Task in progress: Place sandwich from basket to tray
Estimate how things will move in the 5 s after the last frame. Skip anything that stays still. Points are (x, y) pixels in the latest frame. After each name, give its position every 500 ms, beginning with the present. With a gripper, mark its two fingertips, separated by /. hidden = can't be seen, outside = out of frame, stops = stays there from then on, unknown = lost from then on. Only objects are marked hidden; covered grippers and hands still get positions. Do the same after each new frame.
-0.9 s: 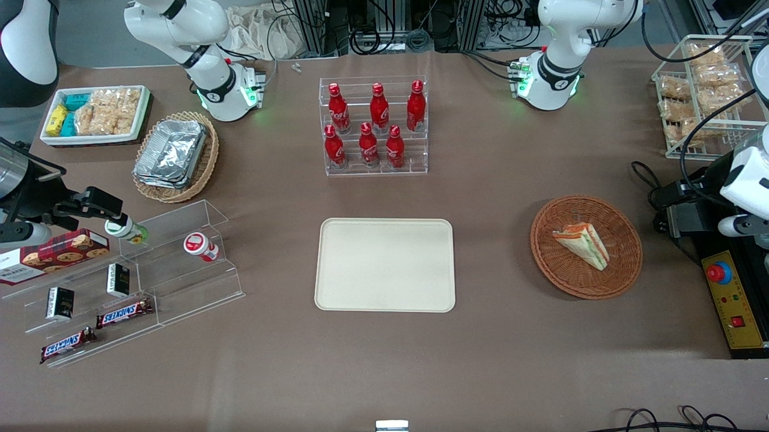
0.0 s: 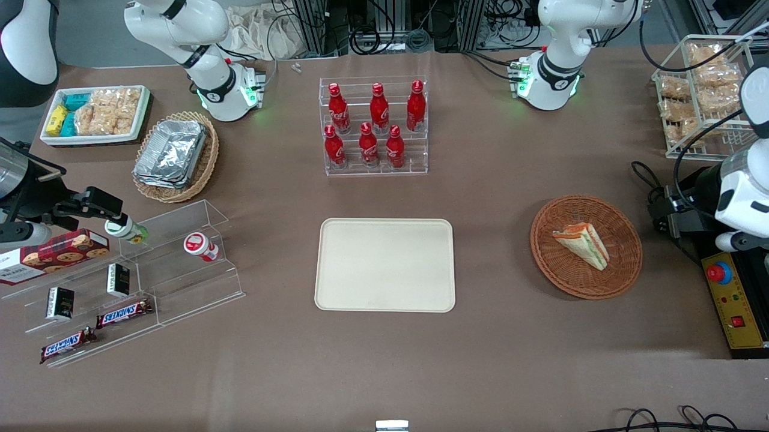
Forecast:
triangular sandwich: (583, 245) (583, 245) (583, 245) (583, 245) (583, 245) (583, 246) (585, 252) (617, 241) (590, 231) hidden hidden
gripper: (652, 216)/(695, 202) (635, 246)/(659, 217) (603, 257)/(623, 228) (584, 258)/(603, 230) (578, 250)/(597, 223) (580, 254)/(595, 231) (585, 255)/(590, 246) (621, 249)/(623, 244) (600, 234)/(605, 229) (483, 252)/(489, 250) (428, 251)/(433, 250)

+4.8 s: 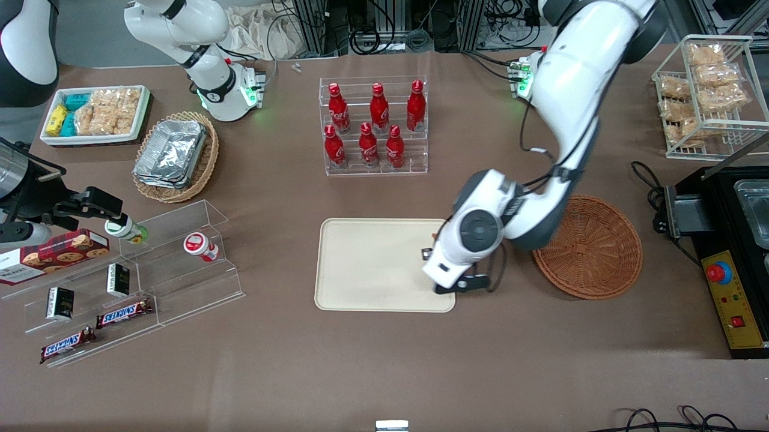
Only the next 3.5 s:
gripper: (440, 257)/(446, 256) (429, 250)/(435, 250) (422, 251)/(448, 250) (453, 247)/(490, 241) (529, 215)/(573, 202) (627, 191)/(673, 178) (640, 197)/(684, 189) (636, 198)/(679, 190)

